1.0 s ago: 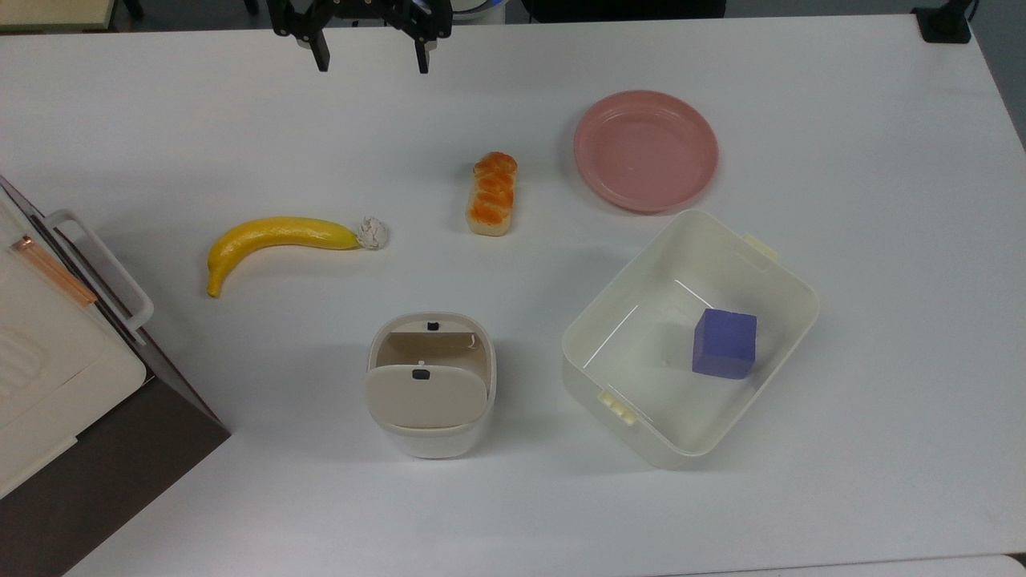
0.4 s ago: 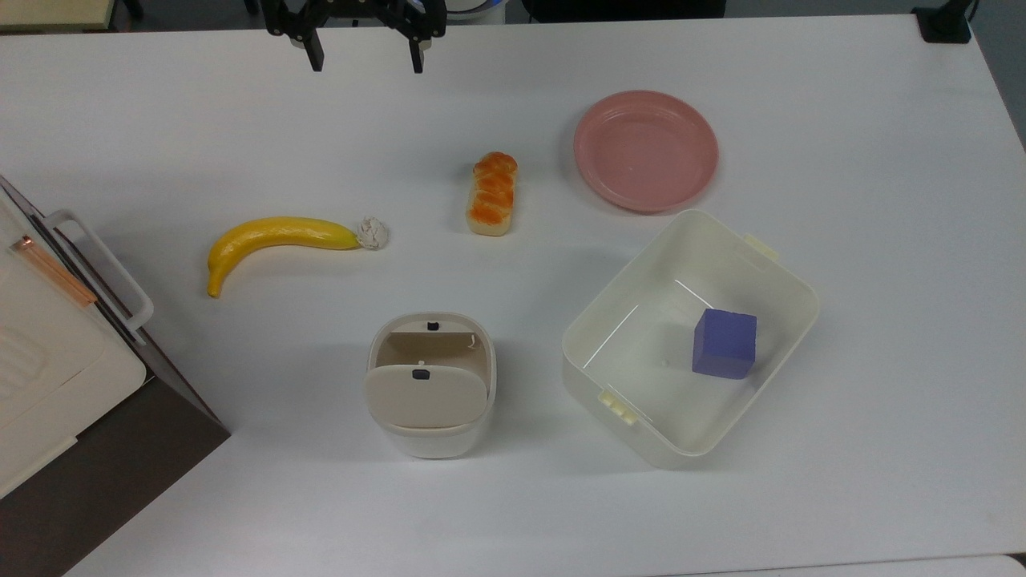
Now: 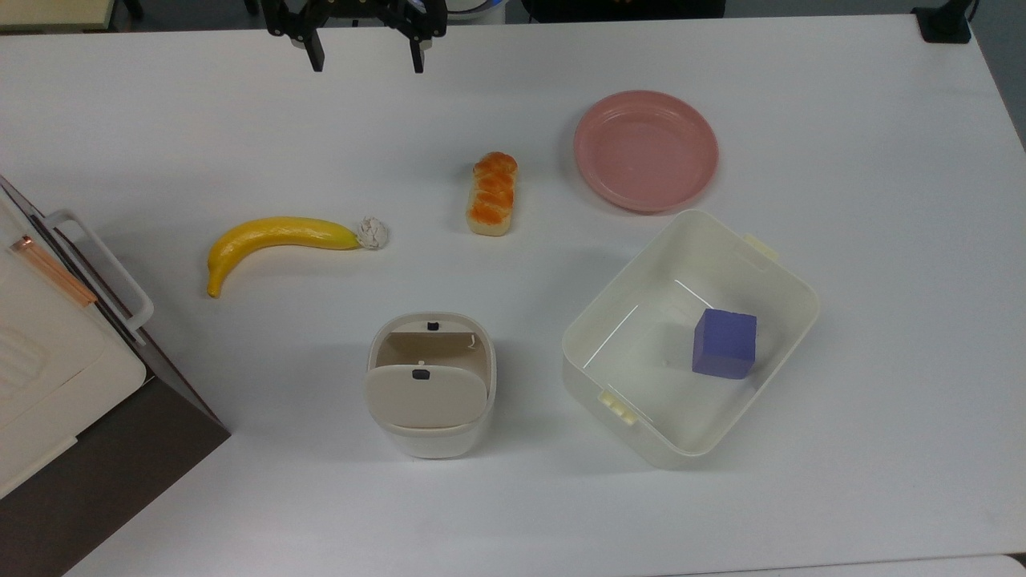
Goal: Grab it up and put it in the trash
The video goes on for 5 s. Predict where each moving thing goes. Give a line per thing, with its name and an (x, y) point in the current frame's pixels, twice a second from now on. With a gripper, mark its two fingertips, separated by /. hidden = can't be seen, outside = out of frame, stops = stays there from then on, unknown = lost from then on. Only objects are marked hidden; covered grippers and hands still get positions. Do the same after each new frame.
crumpled white paper ball: (372, 234) (372, 234) (372, 234) (372, 234) (372, 234) (372, 234) (362, 245) (356, 253) (363, 275) (408, 312) (425, 339)
yellow banana: (274, 240) (274, 240) (274, 240) (274, 240) (274, 240) (274, 240) (300, 181) (311, 144) stops
gripper: (323, 65)/(414, 66) (348, 96)/(436, 95) (353, 135)/(434, 135) (346, 170)/(421, 173) (339, 206)/(408, 212) (332, 217)/(400, 223) (345, 229)/(374, 233) (362, 235)/(363, 235) (365, 251)/(365, 251) (426, 276)/(427, 276) (442, 324)/(444, 325)

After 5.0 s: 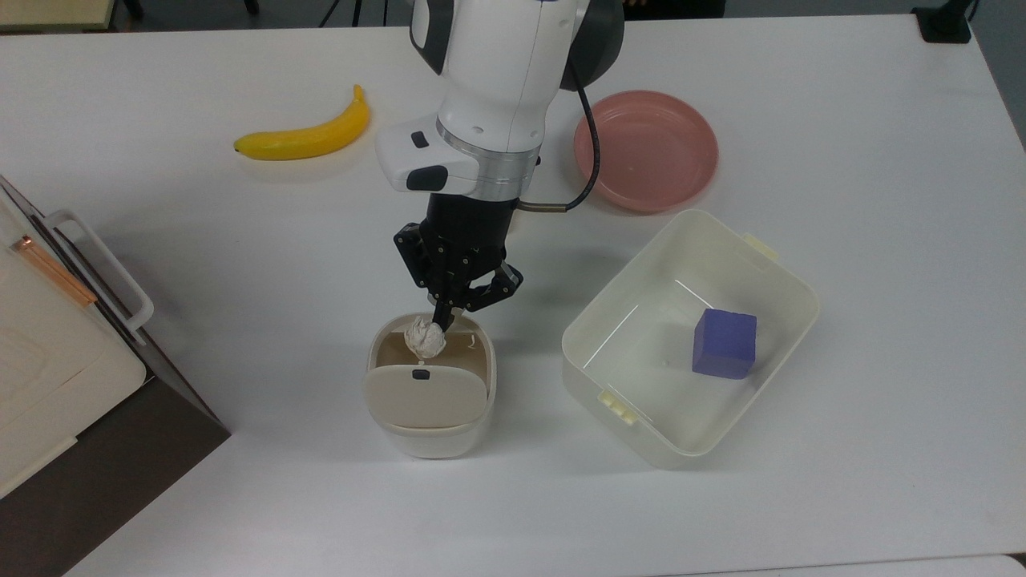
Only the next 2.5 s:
crumpled white paper ball: (425, 338) (426, 367) stops
gripper: (442, 324)/(444, 325) (414, 310)/(463, 334) (373, 205)/(458, 226) (336, 68)/(426, 81) (345, 59)/(433, 76) (347, 60)/(435, 77)

